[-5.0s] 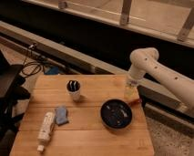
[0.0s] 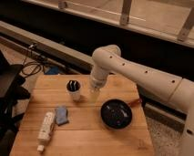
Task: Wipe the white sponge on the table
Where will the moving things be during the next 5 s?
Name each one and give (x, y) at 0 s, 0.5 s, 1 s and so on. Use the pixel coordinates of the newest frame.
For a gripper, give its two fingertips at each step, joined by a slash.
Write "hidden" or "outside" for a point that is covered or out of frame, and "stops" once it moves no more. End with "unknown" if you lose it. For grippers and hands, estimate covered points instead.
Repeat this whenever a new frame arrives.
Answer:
robot's right gripper: (92, 104)/(89, 89) (84, 103)/(81, 89) (77, 104)/(73, 89) (72, 106)/(68, 91) (71, 107)/(67, 92) (69, 107)/(65, 93) (66, 109)/(63, 95) (63, 111)/(60, 98) (62, 114)/(60, 100) (63, 114)/(61, 100) (67, 113)/(66, 99)

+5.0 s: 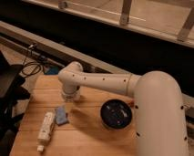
blue-gray sponge: (62, 115) (62, 115) (63, 115) (63, 115) (64, 115) (64, 114) (65, 114) (65, 114) (66, 114) stops
robot's right gripper: (67, 113)/(66, 99) (61, 114)/(58, 100) (58, 116)/(54, 103) (58, 118)/(55, 106) (58, 116)/(56, 110) (57, 113)/(57, 111) (58, 113)/(57, 111) (58, 112)/(57, 110) (58, 111)/(57, 109) (61, 109)/(60, 107) (63, 110)/(61, 104)

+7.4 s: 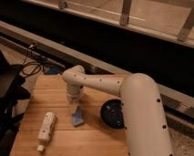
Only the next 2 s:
blue-gray sponge: (78, 117) (85, 115) (87, 112) (75, 114) (74, 126)
robot's right gripper: (72, 110)/(72, 109) (83, 109)/(82, 108) (83, 104)/(83, 103) (70, 104)/(69, 103) (69, 118)/(69, 117)

